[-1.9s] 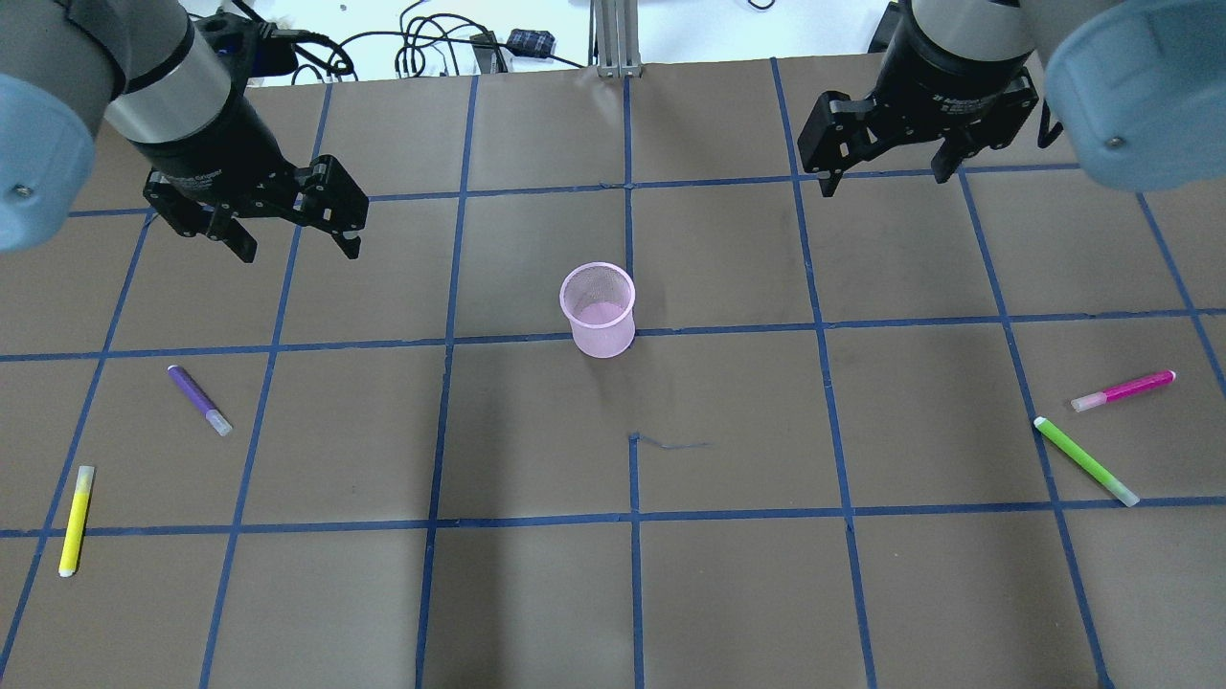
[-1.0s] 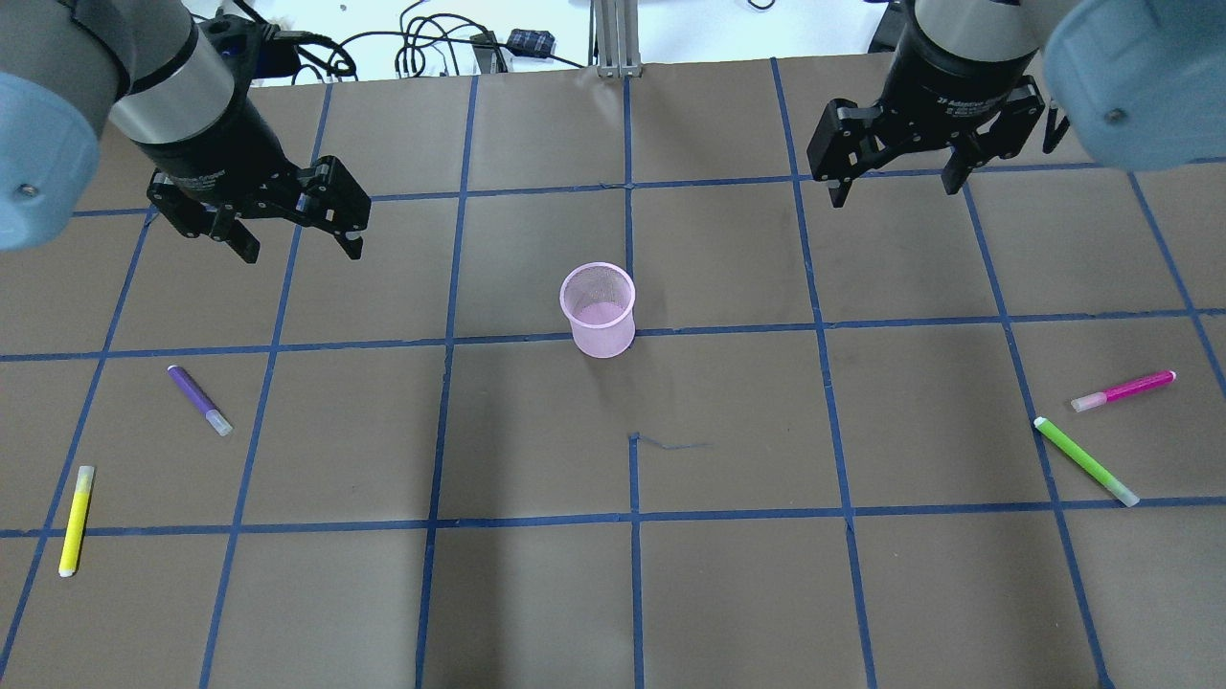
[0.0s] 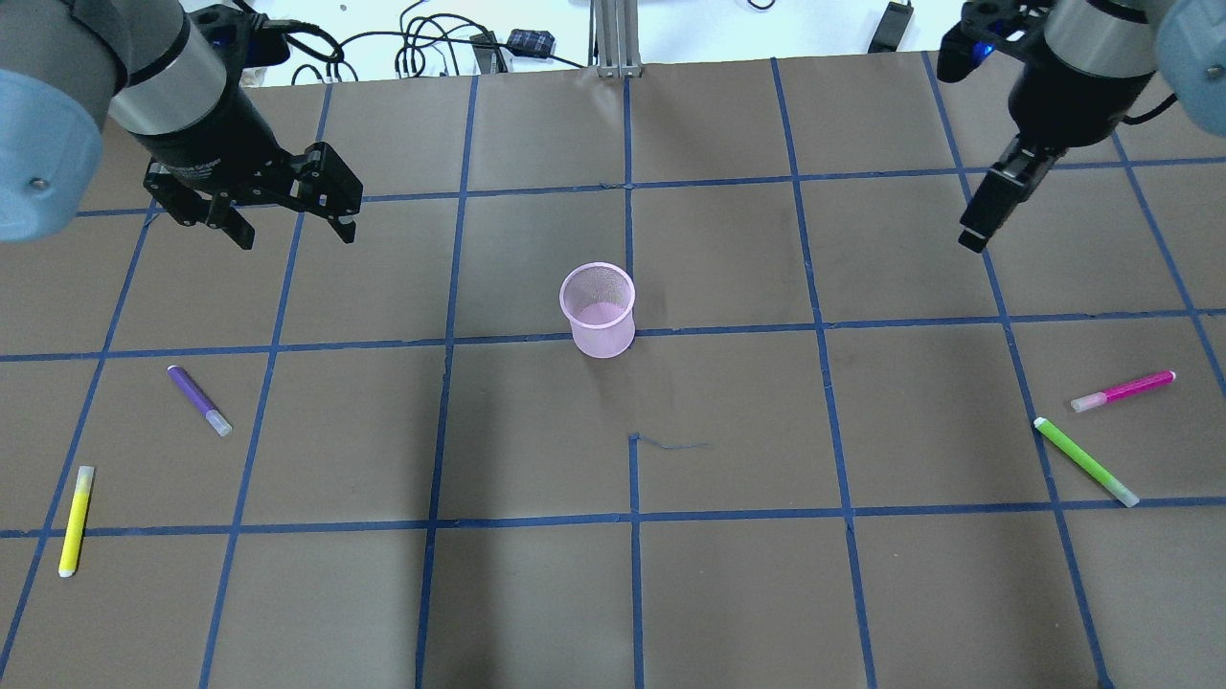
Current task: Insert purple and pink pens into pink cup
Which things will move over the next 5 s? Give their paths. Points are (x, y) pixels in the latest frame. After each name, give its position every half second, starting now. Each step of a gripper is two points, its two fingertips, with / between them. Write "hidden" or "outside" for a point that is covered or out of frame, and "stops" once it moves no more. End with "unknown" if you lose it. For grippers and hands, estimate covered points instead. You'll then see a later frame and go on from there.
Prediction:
purple pen: (199, 400) (199, 400) (199, 400) (199, 400) (199, 400) (199, 400) (199, 400) (199, 400) (192, 403) (182, 367) (177, 343)
pink pen: (1123, 390) (1123, 390) (1123, 390) (1123, 390) (1123, 390) (1123, 386) (1125, 379) (1126, 372) (1116, 319) (1026, 256) (857, 243)
robot's left gripper: (256, 243)/(349, 237) (168, 257)/(256, 233) (125, 312)/(203, 280) (100, 356)/(170, 321) (108, 370)/(174, 336) (129, 384)/(191, 350) (145, 392)/(201, 361) (158, 393)/(202, 369) (175, 380)/(186, 373) (166, 339)/(177, 333) (160, 310)/(172, 304)
robot's right gripper: (967, 243)/(1018, 189) (1112, 273)/(1113, 205) (1195, 314)/(1162, 244) (1201, 380)/(1152, 317) (1184, 390)/(1133, 332) (1174, 390)/(1128, 338) (1158, 382)/(1134, 353) (1156, 372)/(1147, 361) (1160, 322)/(1153, 309) (1069, 261)/(1065, 247) (894, 248)/(893, 234)

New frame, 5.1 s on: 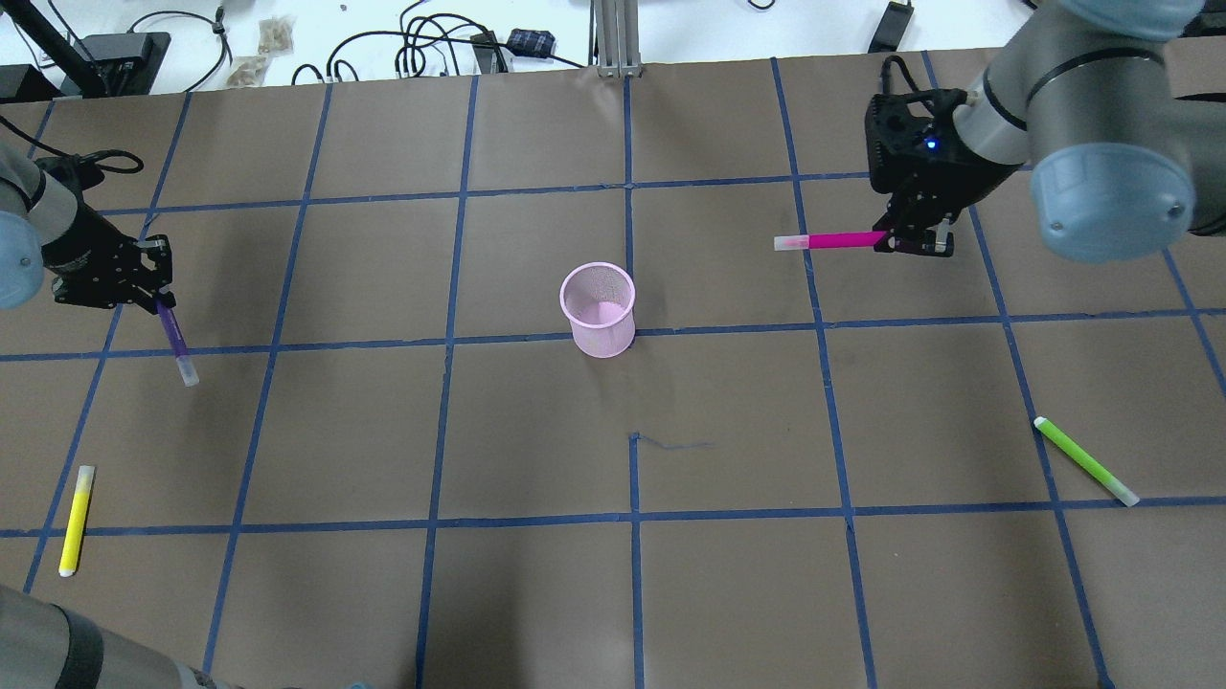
purple pen: (176, 341) (180, 323) (219, 290) (232, 283) (234, 281) (246, 268) (283, 245) (370, 219) (462, 215) (518, 228) (566, 242)
pink pen: (837, 241) (718, 257) (647, 268) hidden hidden hidden hidden (607, 302) stops
robot's left gripper: (160, 309)/(172, 303) (161, 292)/(174, 286) (201, 253)/(215, 248) (212, 245)/(226, 240) (214, 246)/(227, 240) (224, 232)/(238, 227) (261, 206)/(274, 200) (340, 177)/(353, 171) (434, 175)/(446, 168) (503, 191)/(516, 185) (540, 200)/(552, 193)
robot's right gripper: (879, 247)/(877, 234) (763, 257)/(761, 243) (708, 252)/(704, 238) (675, 254)/(670, 241) (662, 270)/(657, 257) (654, 284)/(647, 266) (664, 284)/(643, 221) (741, 224)/(735, 144) (850, 211)/(867, 135) (832, 210)/(906, 154) (820, 216)/(920, 202)

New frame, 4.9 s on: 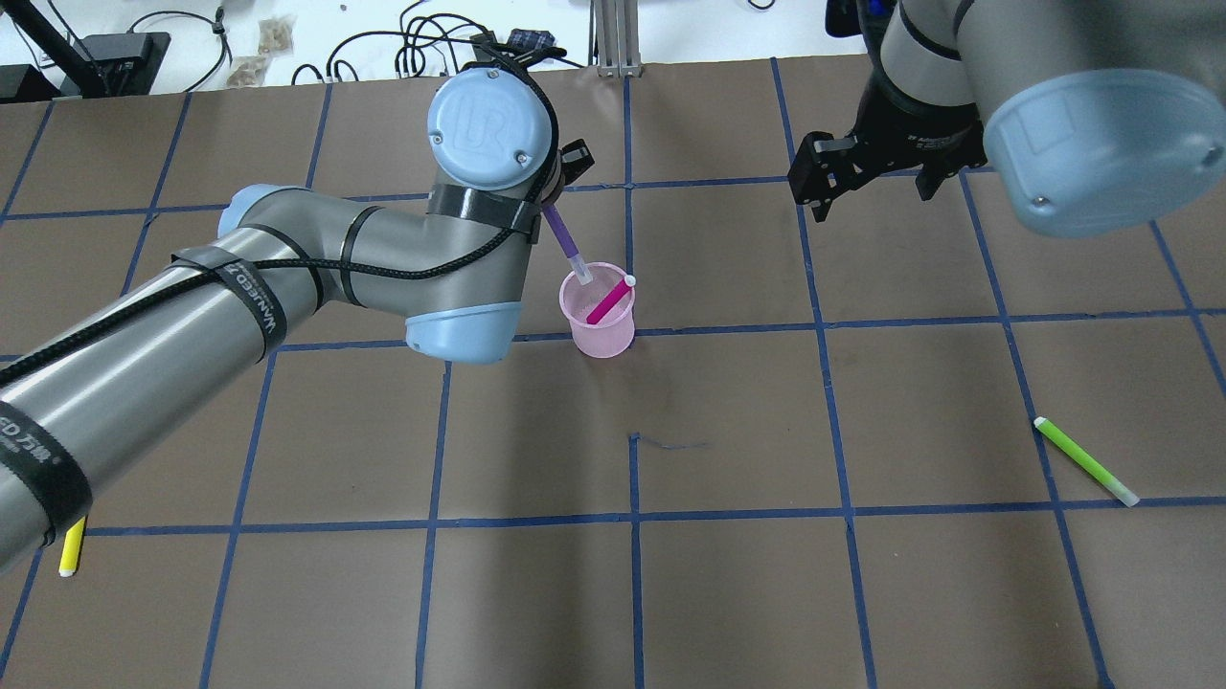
purple pen: (565, 239) (571, 260) (578, 281) (583, 297) stops
robot's left gripper: (534, 197)/(547, 191) (550, 214)/(562, 208) (556, 227)/(569, 221) (549, 236)/(582, 219) (523, 240)/(591, 208) (460, 222)/(535, 199) (371, 214)/(455, 199) (292, 237)/(382, 227) (282, 239)/(373, 233) (279, 246)/(371, 240) (275, 250)/(369, 244)
robot's right gripper: (820, 212)/(917, 193) (823, 234)/(925, 230) (824, 229)/(927, 222) (829, 210)/(933, 204) (828, 222)/(931, 215) (827, 218)/(930, 212) (832, 211)/(937, 205) (830, 220)/(934, 213) stops

